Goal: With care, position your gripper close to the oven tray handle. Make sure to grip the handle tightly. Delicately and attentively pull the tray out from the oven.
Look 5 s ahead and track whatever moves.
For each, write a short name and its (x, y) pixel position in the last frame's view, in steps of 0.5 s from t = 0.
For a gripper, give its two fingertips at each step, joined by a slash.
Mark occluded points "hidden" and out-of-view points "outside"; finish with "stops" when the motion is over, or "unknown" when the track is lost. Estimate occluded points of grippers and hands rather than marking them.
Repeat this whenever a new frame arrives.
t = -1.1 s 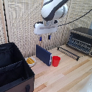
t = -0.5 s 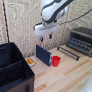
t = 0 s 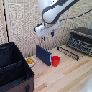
gripper: (52, 36)/(45, 39) (53, 35)/(46, 40) (55, 35)/(49, 41) (57, 36)/(51, 42) (58, 36)/(54, 43) (63, 35)/(59, 42) (66, 35)/(62, 41) (69, 35)/(66, 42) (74, 37)/(70, 43) (78, 38)/(74, 44) (82, 40)/(77, 45)

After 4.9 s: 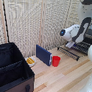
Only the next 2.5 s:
dark oven tray: (85, 41) (85, 41) (85, 41) (85, 41) (83, 42) (81, 43)
gripper: (81, 39)/(77, 45) (83, 41)/(78, 45) (81, 42)/(80, 43) (81, 42)/(81, 43) (79, 43)/(79, 43) (75, 44)/(75, 45)

